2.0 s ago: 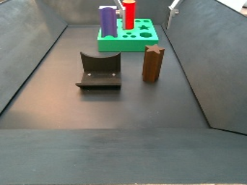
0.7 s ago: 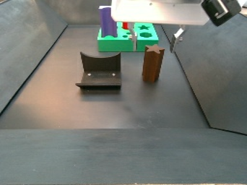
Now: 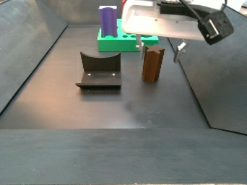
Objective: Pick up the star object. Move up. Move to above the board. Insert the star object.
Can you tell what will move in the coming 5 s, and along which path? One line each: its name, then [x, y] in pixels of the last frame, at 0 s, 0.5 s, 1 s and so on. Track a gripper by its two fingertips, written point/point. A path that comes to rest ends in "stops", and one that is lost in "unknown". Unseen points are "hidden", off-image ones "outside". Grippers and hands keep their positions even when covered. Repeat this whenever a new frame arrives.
brown star peg: [153, 63] [160, 64] [159, 63] [160, 60] [164, 52] [171, 38] [177, 26] hidden hidden hidden hidden
gripper: [143, 58]/[173, 61] [152, 58]/[170, 61] [154, 57]/[167, 59] [156, 57]/[169, 60] [157, 47]/[170, 50] [163, 33]/[179, 35] [174, 13]/[191, 15] outside outside outside outside

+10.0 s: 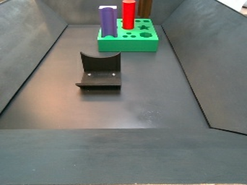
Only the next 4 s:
brown star peg: [145, 3] [145, 5] [145, 10] [145, 13] [144, 14] [144, 15] [144, 15] [145, 18] [146, 20]
gripper: outside outside [141, 5]/[151, 5] [141, 9]/[151, 9] [141, 9]/[150, 9] [141, 10]/[150, 10] [140, 11]/[149, 11] [141, 12]/[151, 12] [142, 18]/[151, 18]

